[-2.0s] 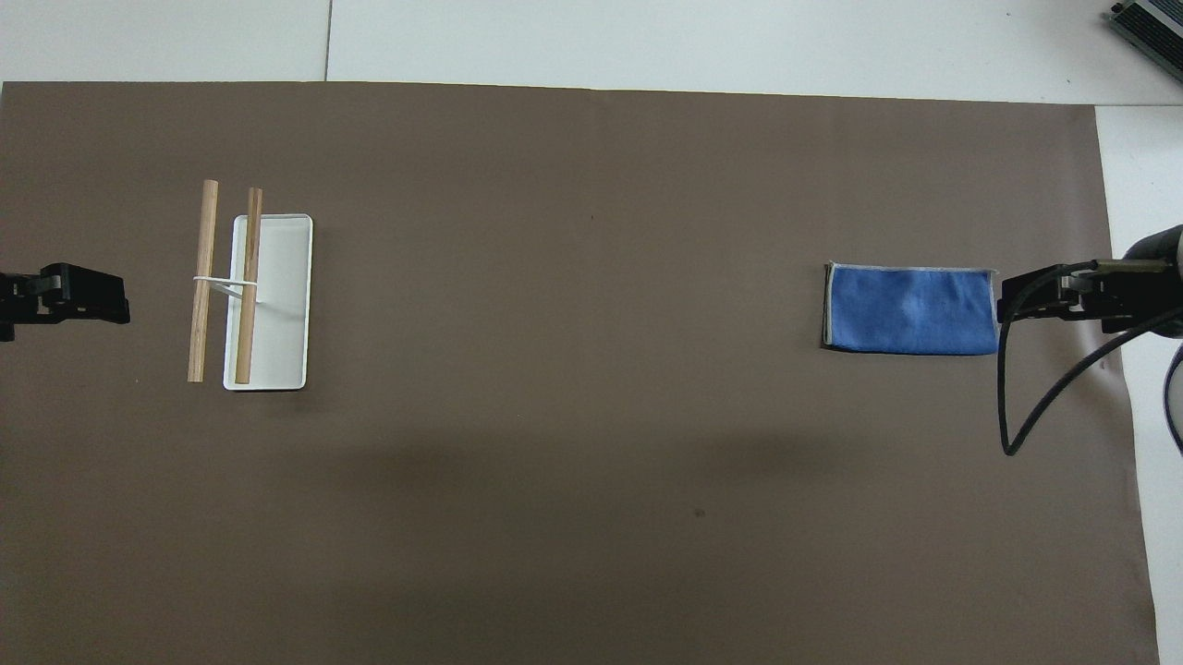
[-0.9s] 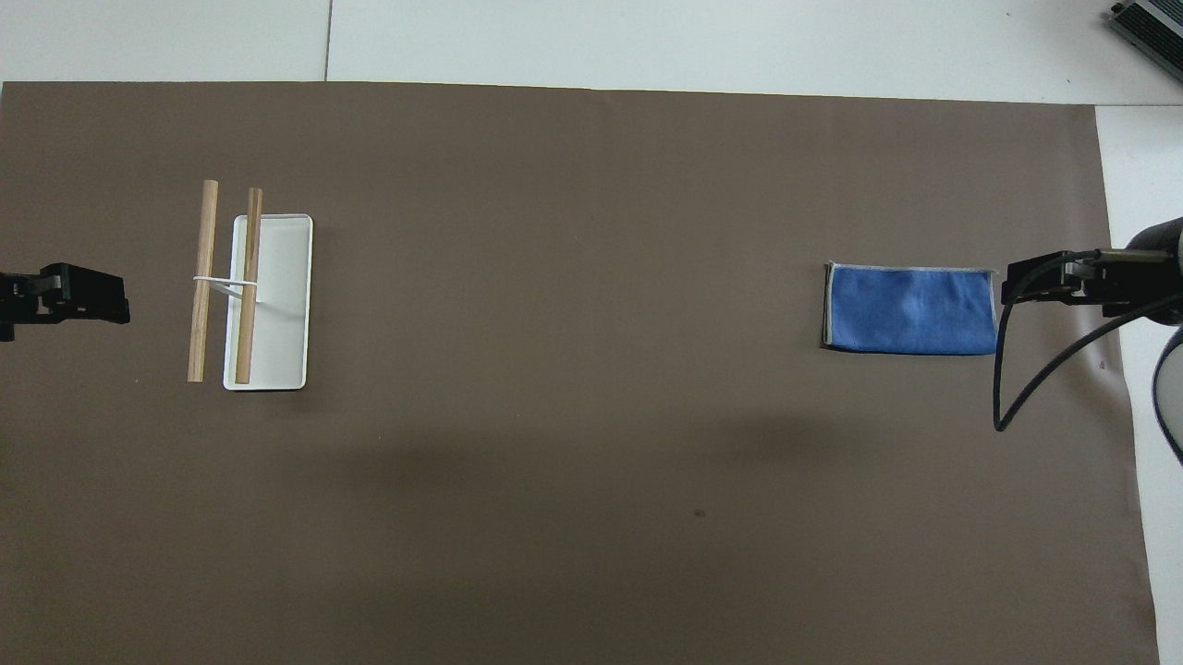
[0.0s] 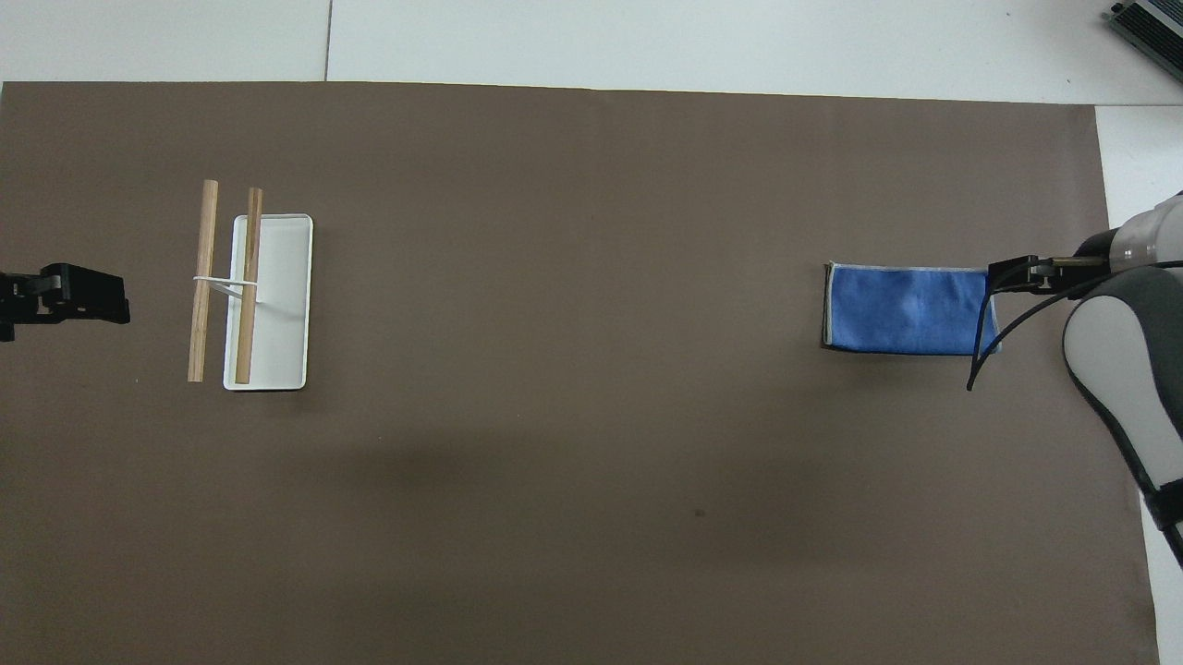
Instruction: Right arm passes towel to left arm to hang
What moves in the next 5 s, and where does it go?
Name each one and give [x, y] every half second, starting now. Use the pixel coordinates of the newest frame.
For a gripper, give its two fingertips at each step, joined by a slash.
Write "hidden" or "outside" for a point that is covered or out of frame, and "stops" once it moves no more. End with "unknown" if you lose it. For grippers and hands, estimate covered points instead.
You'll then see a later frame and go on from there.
blue towel: [911, 308] [911, 308] [911, 308] [918, 305] [920, 303] [894, 296] [829, 292] [731, 293] [625, 291] [567, 301] [528, 296]
robot's left gripper: [116, 310]/[8, 327] [116, 310]/[8, 327] [116, 310]/[8, 327] [116, 310]/[8, 327] [116, 310]/[8, 327] [116, 310]/[8, 327] [116, 310]/[8, 327] [116, 310]/[8, 327] [150, 313]/[45, 327] [238, 306]/[154, 328] [317, 282]/[269, 348]
robot's right gripper: [1060, 287]/[984, 283] [1015, 285]/[948, 282] [993, 297]/[930, 293] [975, 296]/[944, 294] [963, 289]/[956, 288] [924, 271]/[920, 271] [819, 270]/[816, 269] [708, 266]/[706, 263] [640, 252]/[638, 249] [584, 256]/[582, 251] [543, 251]/[542, 247]

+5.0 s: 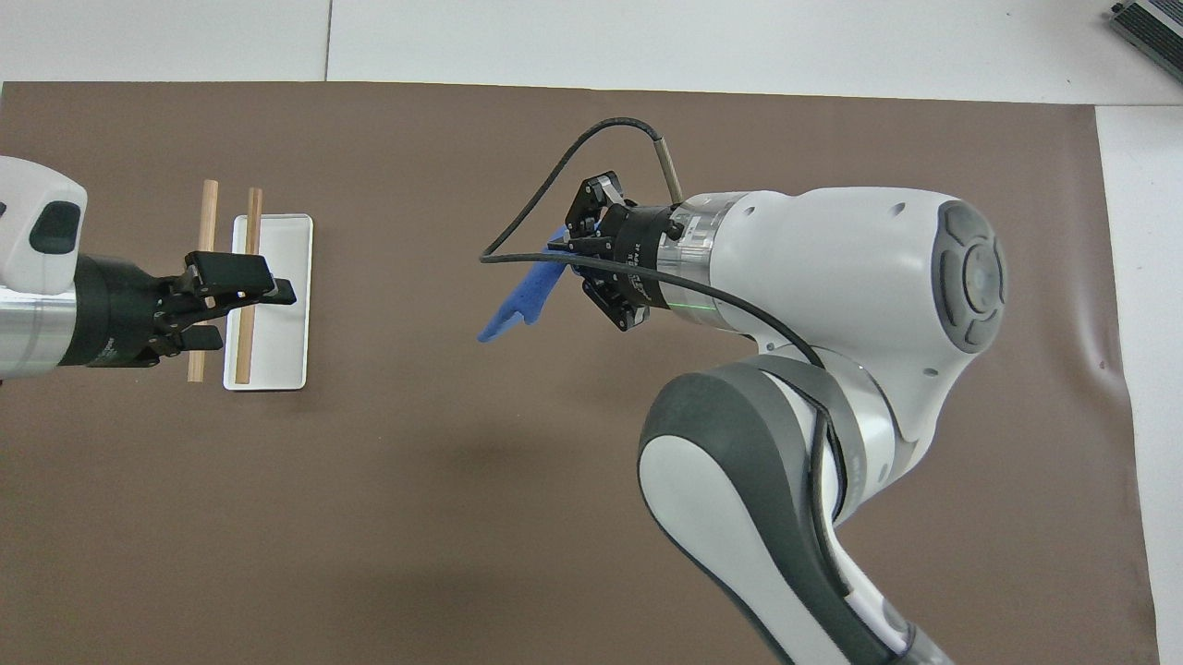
blue towel: [527, 296] [497, 292] [498, 292] [505, 288] [503, 292] stops
robot's left gripper: [319, 281]/[272, 348] [387, 268]/[382, 353] [429, 258]/[443, 340] [447, 256]/[468, 334] [437, 279]/[456, 355] [434, 296]/[450, 372] [442, 287]/[471, 361] [415, 243]/[456, 314] [420, 239]/[453, 311] [438, 253]/[457, 309] [449, 275]/[452, 286]

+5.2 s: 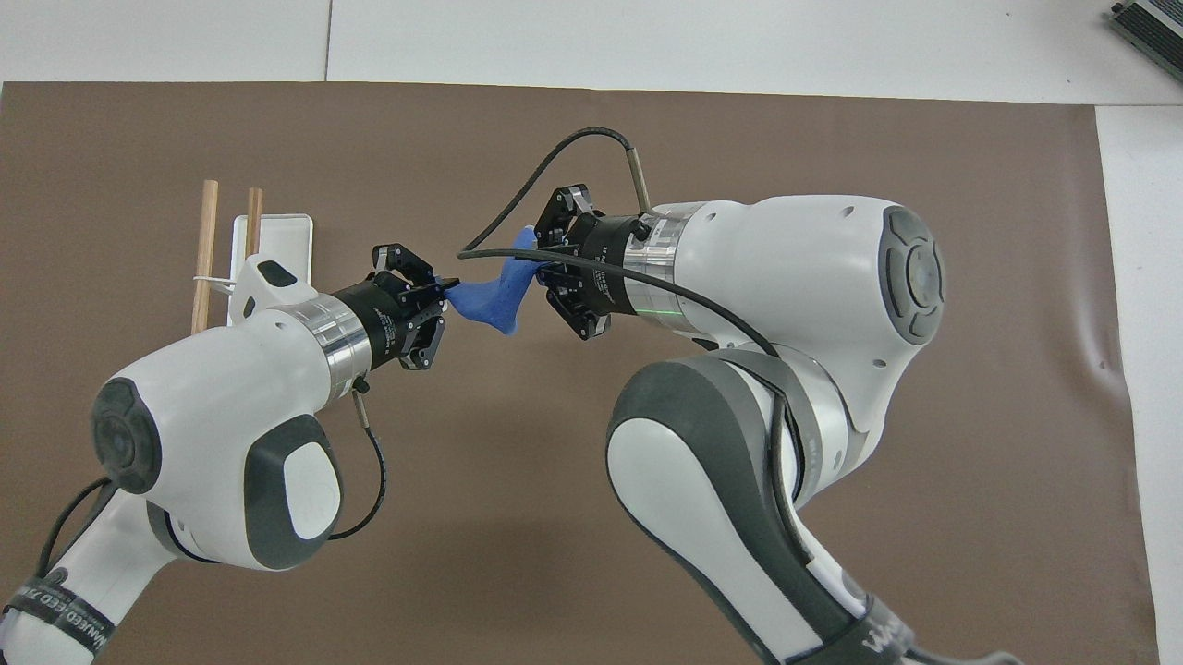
blue towel: [495, 294] [489, 303] [416, 290] [264, 265] [221, 290] [205, 290] [216, 295] [226, 293] [227, 290] [228, 288] [243, 292]
robot's left gripper: [449, 279]/[449, 281] [448, 278]/[448, 280] [385, 238]/[385, 239] [218, 217]/[218, 218] [140, 241]/[140, 243] [100, 250]/[100, 251] [115, 250]/[115, 251] [138, 226]/[137, 228] [143, 228]/[143, 229] [137, 234]/[135, 247] [113, 229]/[103, 266]
robot's right gripper: [525, 264]/[524, 259] [538, 300]/[523, 228] [593, 314]/[558, 233] [731, 308]/[675, 244] [870, 294]/[796, 253] [965, 286]/[878, 262] [1005, 286]/[913, 266] [1044, 298]/[944, 284] [1048, 297]/[950, 285] [1050, 299]/[951, 287] [1062, 300]/[963, 287]

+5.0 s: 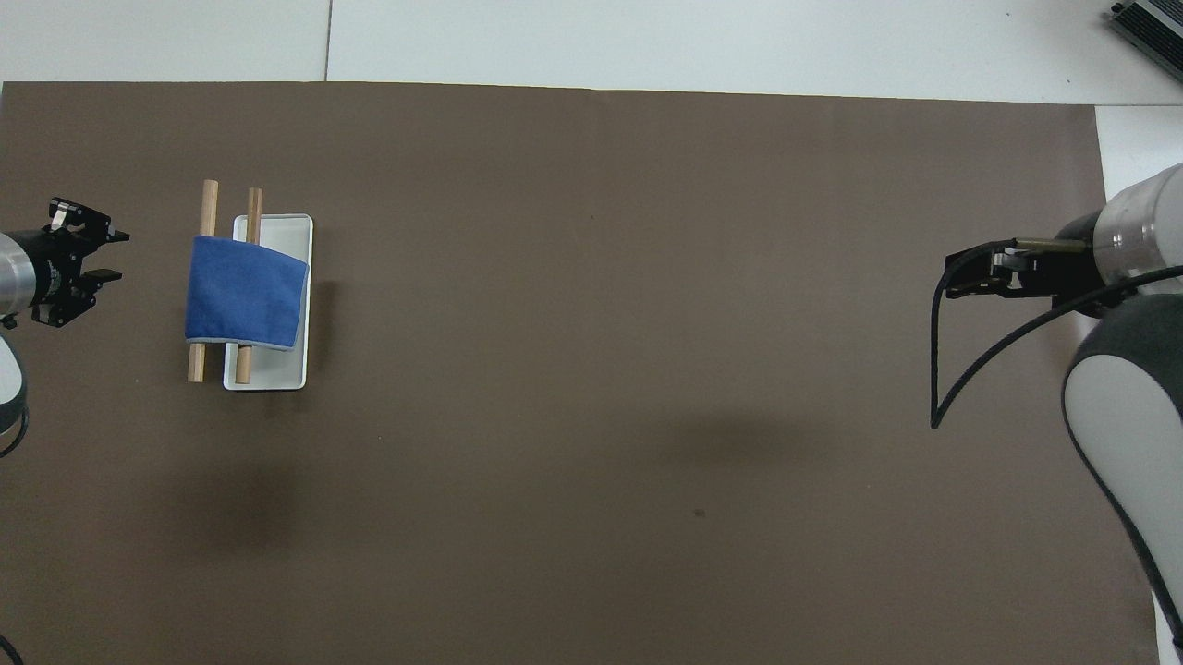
robot's left gripper: [112, 229]/[103, 266] [67, 199]/[46, 237] [88, 194]/[51, 227] [203, 263]/[150, 278] [174, 273]/[117, 281] [85, 293]/[17, 296] [109, 296]/[0, 300] [100, 296]/outside [100, 296]/outside [101, 296]/outside [82, 300]/outside
robot's right gripper: [1062, 300]/[963, 287] [1064, 301]/[965, 287] [1065, 308]/[965, 304] [1063, 309]/[963, 304] [1053, 311]/[955, 304] [1054, 311]/[956, 304] [1049, 320]/[951, 314] stops

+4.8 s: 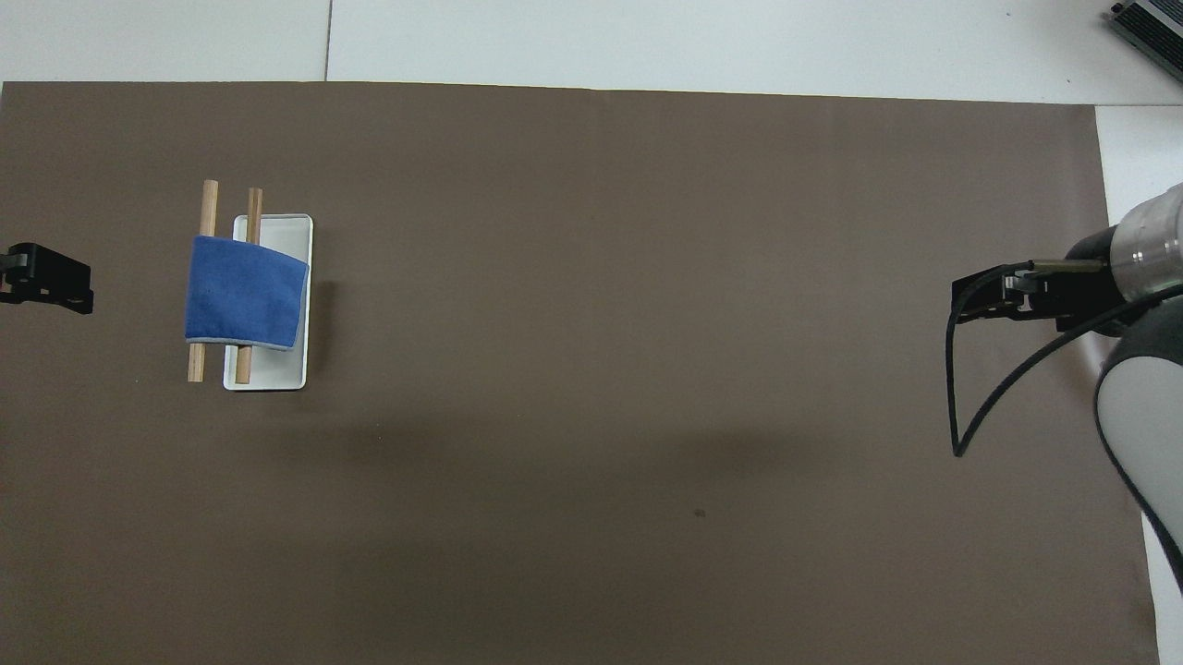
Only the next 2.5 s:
robot's left gripper: [81, 301]/outside [90, 301]/outside [116, 305]/[6, 308] [114, 309]/[6, 313] [128, 308]/[24, 315] [123, 308]/[20, 316]

